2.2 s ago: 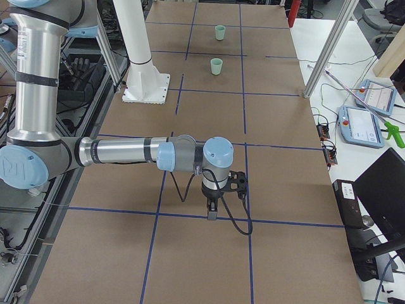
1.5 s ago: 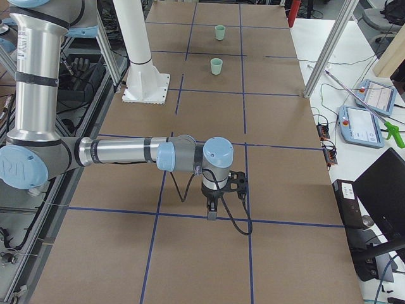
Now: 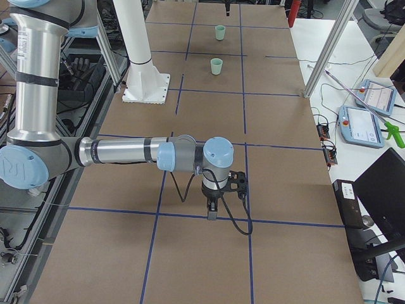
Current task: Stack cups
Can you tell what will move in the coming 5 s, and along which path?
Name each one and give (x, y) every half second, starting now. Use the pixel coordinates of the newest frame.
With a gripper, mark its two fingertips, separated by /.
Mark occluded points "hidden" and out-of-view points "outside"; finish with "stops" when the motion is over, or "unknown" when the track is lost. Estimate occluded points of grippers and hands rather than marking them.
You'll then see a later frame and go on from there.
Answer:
pale green cup: (220, 32) (220, 32) (220, 32) (220, 32) (220, 31) (224, 31) (230, 33) (226, 44) (222, 54) (220, 53) (218, 55)
robot's left gripper: (227, 14)/(227, 19) (225, 21)/(225, 26) (221, 25)/(221, 30) (220, 30)/(220, 31) (220, 31)/(220, 31) (222, 28)/(222, 28) (230, 30)/(230, 30) (224, 45)/(224, 45) (220, 51)/(220, 51) (218, 49)/(218, 50) (216, 51)/(216, 51)

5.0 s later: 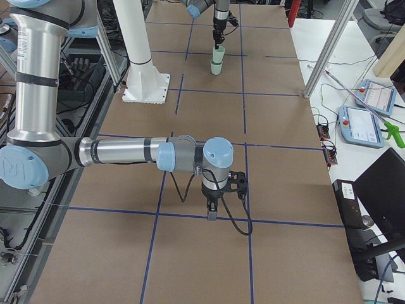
pale green cup: (218, 54) (218, 57) (217, 60) stops
robot's left gripper: (216, 51)/(217, 51) (215, 52)/(215, 53) (216, 50)/(219, 53) (216, 44)/(220, 51) (225, 27)/(225, 33) (226, 0)/(223, 7) outside stops

